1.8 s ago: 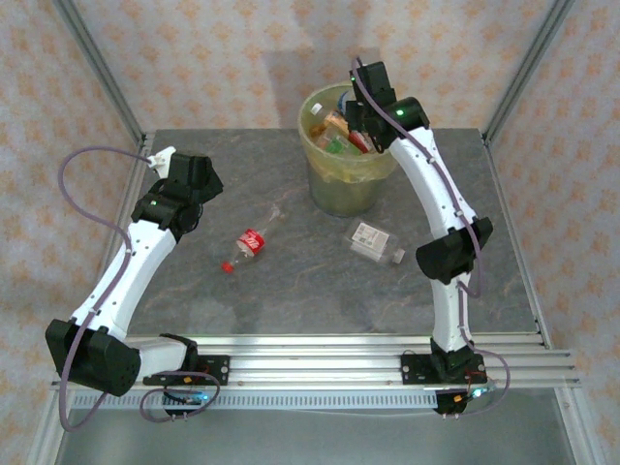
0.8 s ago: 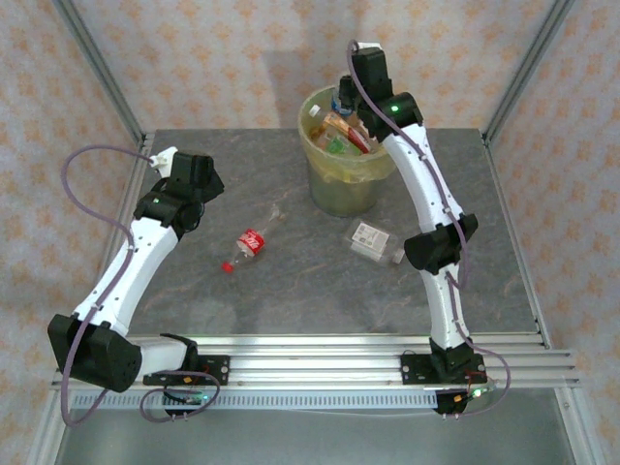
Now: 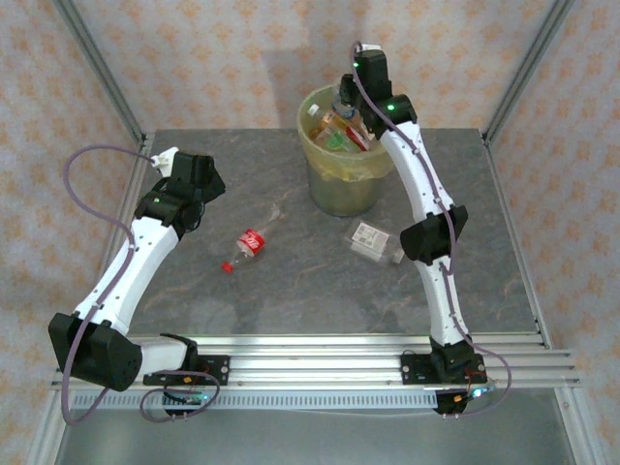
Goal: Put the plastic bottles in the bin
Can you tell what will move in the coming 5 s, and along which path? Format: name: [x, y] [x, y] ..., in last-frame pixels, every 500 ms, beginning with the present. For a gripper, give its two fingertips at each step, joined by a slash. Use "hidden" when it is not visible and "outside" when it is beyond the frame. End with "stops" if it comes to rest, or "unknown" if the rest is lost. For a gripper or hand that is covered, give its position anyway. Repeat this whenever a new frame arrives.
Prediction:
square clear bottle with white label: [374, 242] [374, 242] [374, 242] [374, 242] [374, 242] [372, 242] [367, 243] [358, 250] [347, 261] stops
left gripper: [220, 192]/[216, 180] [220, 192]/[216, 180] [219, 192]/[215, 180] [224, 192]/[218, 176] [232, 196]/[227, 177] [235, 197]/[230, 178] stops
right gripper: [339, 97]/[356, 98] [342, 100]/[358, 101] [348, 96]/[362, 98] [368, 141]/[373, 125] [374, 226]/[376, 206] [363, 244]/[372, 226] [354, 245]/[367, 230] [347, 254]/[361, 238] [338, 270]/[353, 252] [333, 275]/[351, 256] [332, 274]/[351, 256]

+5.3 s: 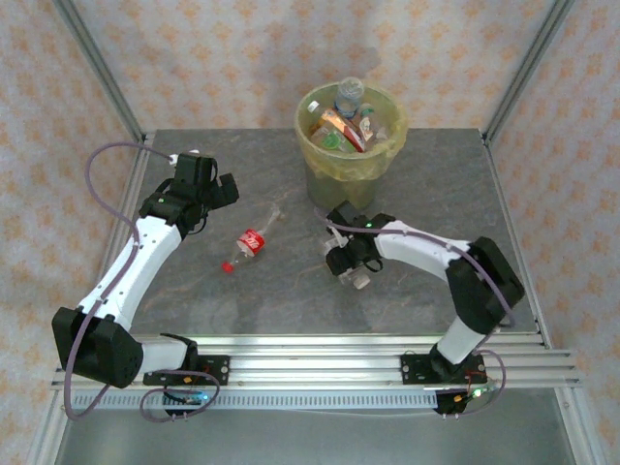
square clear bottle with white label: [345, 261] [356, 175] [362, 113] [361, 117] [361, 120] stops
left gripper: [236, 199]/[232, 179] [235, 198]/[231, 178] [236, 197]/[231, 177] [236, 197]/[232, 177] [236, 197]/[232, 177] [236, 197]/[232, 177] [238, 198]/[233, 179] [247, 206]/[245, 187] [265, 227]/[264, 209] [267, 238]/[248, 225] [265, 229]/[249, 217]
right gripper: [334, 269]/[352, 254] [341, 191]/[370, 182] [346, 123]/[374, 116] [345, 117]/[373, 118] [344, 117]/[374, 119] [347, 114]/[375, 118] [364, 112]/[380, 119] [364, 114]/[379, 120] [368, 117]/[381, 115] [378, 135]/[386, 111] [382, 145]/[389, 121]

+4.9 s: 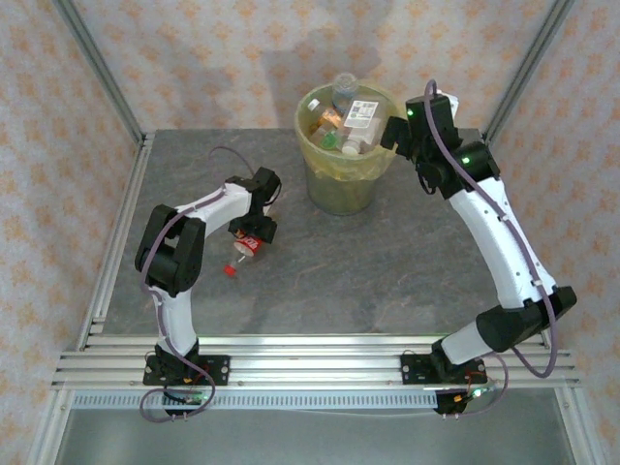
clear cola bottle with red label: [253, 237] [263, 186] [274, 135] [295, 91] [312, 90] [319, 95] [325, 103] [322, 102] [314, 94] [324, 98] [325, 103]
left gripper: [263, 238]/[246, 228] [269, 189]/[262, 177] [275, 141]/[277, 126] [292, 98]/[301, 81] [305, 97]/[317, 81] [308, 101]/[323, 85] [312, 108]/[328, 92] [309, 105]/[326, 89] [302, 97]/[318, 80] [310, 102]/[326, 85] [311, 106]/[327, 91]
right gripper: [383, 146]/[390, 122] [377, 140]/[385, 116] [372, 134]/[379, 109] [366, 124]/[373, 101] [362, 125]/[370, 102] [364, 123]/[372, 101] [362, 123]/[370, 100] [361, 122]/[369, 100] [360, 122]/[368, 100] [360, 122]/[368, 100] [359, 127]/[366, 105]

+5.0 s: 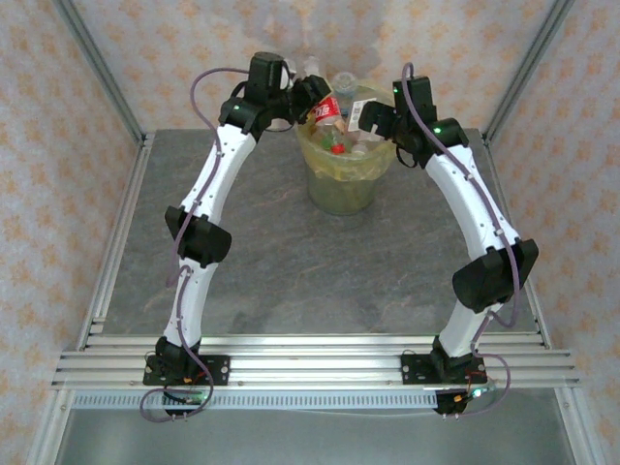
clear cola bottle with red label: [325, 103] [329, 108] [329, 111] [327, 111] [323, 114] [320, 119] stops
left gripper: [311, 106]/[327, 91] [317, 112]/[335, 97] [322, 116]/[340, 106] [319, 116]/[337, 105] [315, 116]/[336, 104] [310, 118]/[335, 104] [300, 110]/[325, 94] [299, 101]/[322, 84] [294, 106]/[317, 91] [252, 102]/[273, 84] [257, 120]/[276, 106]
right gripper: [359, 127]/[366, 105] [359, 129]/[366, 107] [359, 129]/[366, 107] [359, 129]/[366, 107] [359, 129]/[366, 107] [359, 129]/[366, 107] [359, 128]/[366, 106] [355, 125]/[361, 104] [340, 120]/[345, 97] [308, 124]/[310, 102] [303, 133]/[306, 111]

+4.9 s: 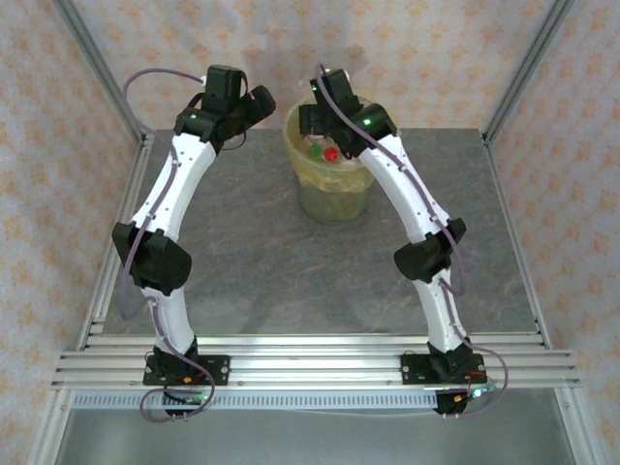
clear cola bottle with red label: [317, 118] [318, 117] [321, 116] [324, 116] [325, 120] [325, 127] stops
left gripper: [254, 119]/[273, 104] [271, 126]/[288, 113] [271, 126]/[288, 113] [271, 126]/[288, 113] [271, 124]/[288, 111] [271, 120]/[288, 106] [278, 120]/[294, 106] [289, 123]/[302, 109] [295, 131]/[305, 116] [302, 140]/[308, 123] [308, 145]/[314, 127]
right gripper: [303, 132]/[305, 109] [303, 136]/[309, 115] [308, 135]/[315, 114] [314, 134]/[321, 114] [314, 139]/[318, 119] [310, 148]/[308, 128] [325, 142]/[322, 120] [351, 126]/[353, 101] [349, 123]/[353, 101] [347, 121]/[353, 101] [355, 112]/[363, 95]

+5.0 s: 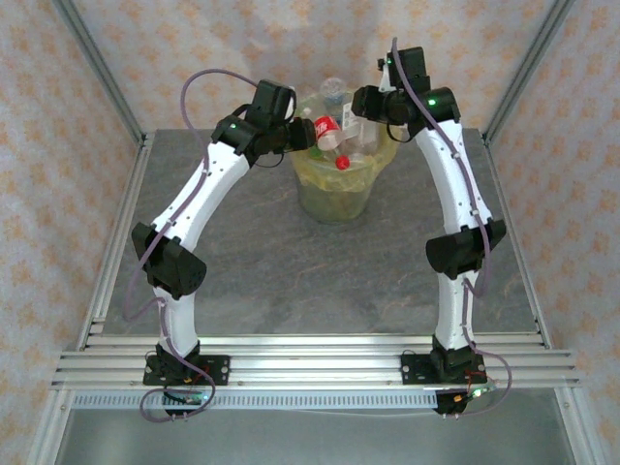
clear cola bottle with red label: [326, 129] [344, 127] [338, 131] [337, 133] [343, 129] [351, 122] [346, 132] [343, 140] [341, 141] [340, 140] [335, 137]
square clear bottle with white label: [359, 130] [375, 126] [370, 135] [375, 141] [377, 139] [378, 135] [385, 131] [389, 130] [384, 132] [372, 134] [365, 140]
water bottle with blue label: [334, 101] [338, 108] [332, 113] [331, 115] [331, 115] [330, 114] [335, 116] stops
left gripper: [308, 145]/[314, 127] [325, 147]/[330, 127] [321, 148]/[325, 129] [318, 144]/[323, 124] [323, 143]/[327, 122] [329, 141]/[332, 120] [326, 135]/[330, 116] [327, 128]/[334, 112] [330, 123]/[342, 110] [328, 119]/[343, 110] [325, 116]/[342, 108]
right gripper: [355, 112]/[363, 95] [369, 109]/[378, 91] [362, 119]/[373, 102] [368, 126]/[384, 126] [368, 123]/[384, 120] [367, 119]/[380, 108] [377, 114]/[391, 103] [382, 113]/[397, 103] [378, 116]/[393, 107] [369, 116]/[384, 110] [365, 123]/[381, 120]

